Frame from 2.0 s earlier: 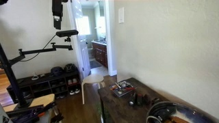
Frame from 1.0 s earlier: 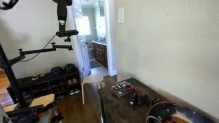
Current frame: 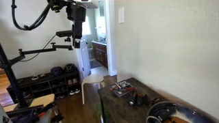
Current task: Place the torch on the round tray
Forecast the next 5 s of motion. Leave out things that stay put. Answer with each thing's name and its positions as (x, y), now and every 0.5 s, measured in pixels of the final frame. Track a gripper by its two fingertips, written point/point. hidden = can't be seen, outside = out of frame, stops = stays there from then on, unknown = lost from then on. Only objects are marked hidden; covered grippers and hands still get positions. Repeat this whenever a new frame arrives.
gripper: (77, 48)/(75, 46) (78, 50)/(76, 48) (91, 60)/(87, 57) (105, 72)/(99, 68) (105, 72)/(99, 68) (108, 75)/(101, 71) (119, 82)/(110, 77) (128, 85)/(117, 81) (128, 85)/(117, 81) (129, 88)/(117, 84) (133, 93)/(120, 89)

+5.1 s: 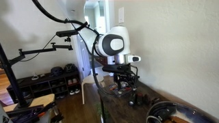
gripper: (133, 94)/(121, 90) (136, 97)/(123, 93) (138, 99)/(125, 96) (137, 102)/(127, 99) (136, 103)/(130, 100) (137, 105)/(131, 102) (139, 99)/(132, 97) (141, 100)/(128, 95) (138, 103)/(125, 97) (137, 106)/(124, 99) (138, 106)/(126, 99)

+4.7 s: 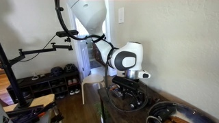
black torch: (134, 101) (134, 101) (133, 101) (133, 100) (131, 95) (142, 96) (154, 99) (164, 103) (168, 111) (171, 120) (172, 119)
gripper: (137, 107)/(124, 100) (138, 106)/(126, 99) (136, 106)/(129, 101) (135, 106)/(130, 102) (133, 100)/(128, 97) (141, 95)/(134, 92) (157, 100)/(149, 97) (173, 108)/(162, 104) (182, 117)/(171, 113) outside/(171, 120) outside/(169, 115)

